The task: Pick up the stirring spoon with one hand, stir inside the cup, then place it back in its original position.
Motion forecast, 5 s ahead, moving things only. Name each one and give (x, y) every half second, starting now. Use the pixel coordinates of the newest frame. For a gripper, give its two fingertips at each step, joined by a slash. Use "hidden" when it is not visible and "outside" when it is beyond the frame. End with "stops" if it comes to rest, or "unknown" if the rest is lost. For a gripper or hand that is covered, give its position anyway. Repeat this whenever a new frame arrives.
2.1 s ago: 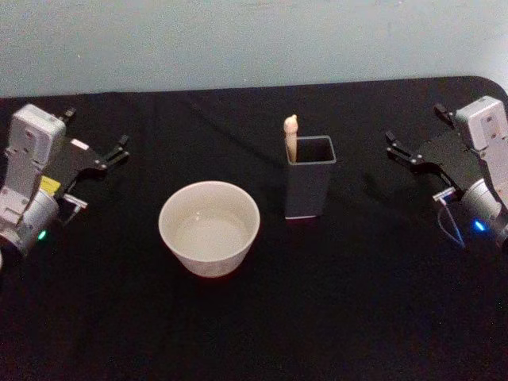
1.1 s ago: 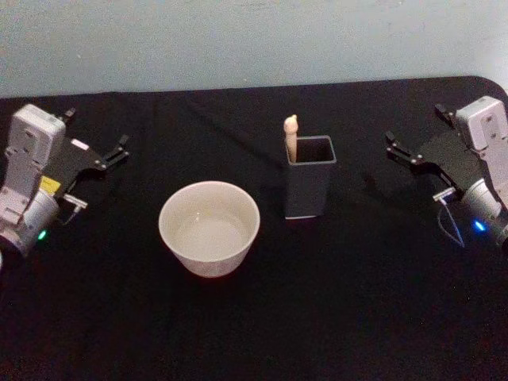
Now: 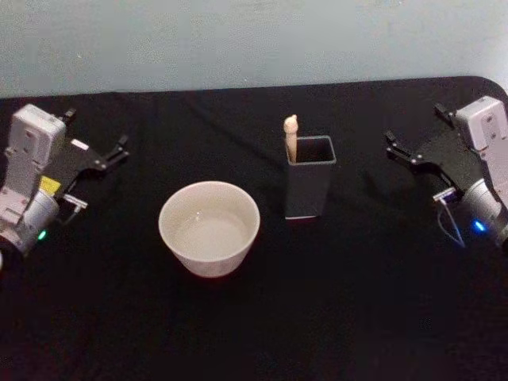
robot's right gripper: (391, 134)/(437, 108) (392, 132)/(439, 106) (377, 121)/(423, 94) (333, 144)/(373, 113) (298, 161)/(333, 128) (278, 144)/(313, 113) (269, 137)/(305, 108) (267, 136)/(303, 106) (270, 133)/(300, 108) (279, 126)/(292, 115) (284, 124)/(290, 118)

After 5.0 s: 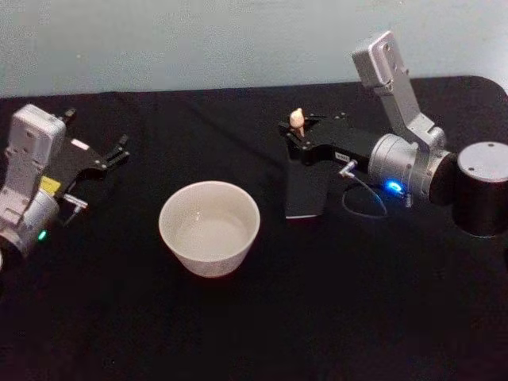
stirring spoon with beige handle: (297, 153) (299, 136) (300, 100) (279, 93) (239, 127) (225, 157) (218, 172) (216, 180) (216, 187) (220, 191) (225, 202)
robot's right gripper: (284, 124)/(290, 118) (285, 107)/(292, 102) (291, 51)/(299, 45) (264, 39)/(272, 32) (215, 90)/(222, 82) (205, 124)/(212, 116) (203, 139)/(209, 131) (200, 148)/(206, 140) (201, 156)/(207, 148) (205, 160)/(211, 153) (211, 169)/(217, 161)

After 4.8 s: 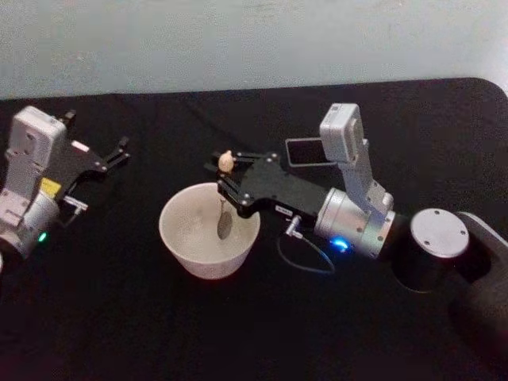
stirring spoon with beige handle: (224, 195) (227, 213) (210, 218) (204, 206) (215, 195) (226, 197) (230, 206) (217, 216) (208, 205) (214, 205) (224, 207)
robot's right gripper: (209, 163)/(215, 155) (211, 179)/(217, 171) (193, 187)/(199, 178) (184, 174)/(190, 166) (200, 162)/(206, 154) (215, 168)/(220, 161) (217, 176)/(223, 168) (202, 188)/(207, 179) (190, 178)/(196, 170) (204, 160)/(210, 152) (216, 164)/(222, 156)

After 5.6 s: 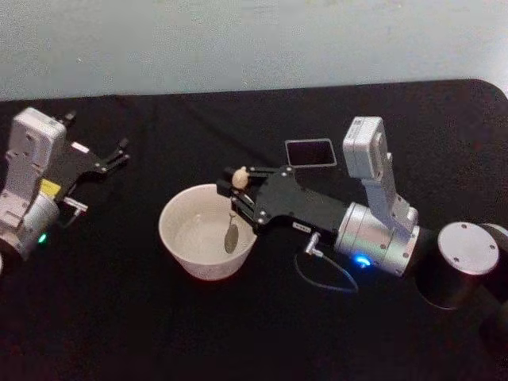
stirring spoon with beige handle: (235, 210) (225, 207) (215, 204) (209, 201) (217, 196) (225, 192) (223, 167) (228, 147) (268, 106) (308, 93) (315, 105)
robot's right gripper: (221, 178)/(227, 169) (210, 193)/(215, 184) (191, 189)/(196, 180) (194, 170)/(199, 162) (210, 166)/(215, 158) (211, 163)/(217, 155) (209, 137)/(215, 128) (214, 114)/(221, 105) (261, 62)/(269, 53) (307, 53)/(316, 45) (313, 71)/(321, 63)

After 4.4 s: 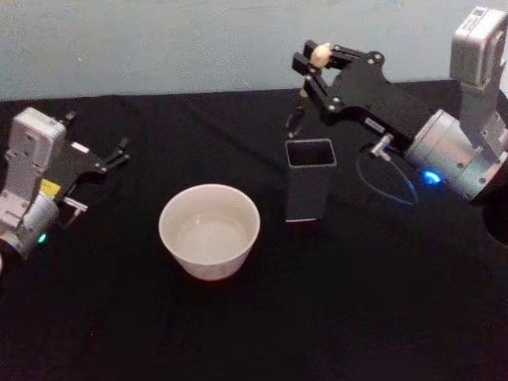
stirring spoon with beige handle: (306, 90) (314, 102) (316, 116) (312, 133) (310, 149) (308, 157) (306, 159) (303, 162) (300, 162) (297, 161) (295, 160)
robot's right gripper: (301, 51)/(309, 43) (313, 70)/(321, 63) (309, 80)/(317, 73) (306, 101)/(313, 95) (304, 121)/(311, 115) (301, 128)/(308, 123) (300, 133)/(307, 127) (299, 133)/(308, 125) (288, 139)/(316, 117) (283, 144)/(322, 113) (323, 89)/(370, 65)

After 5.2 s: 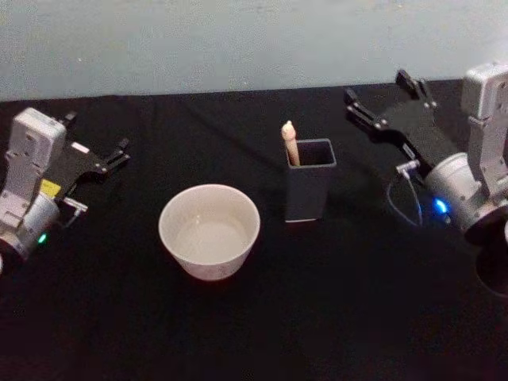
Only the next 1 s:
robot's right gripper: (351, 89)/(402, 71) (352, 140)/(398, 123) (352, 140)/(398, 122)

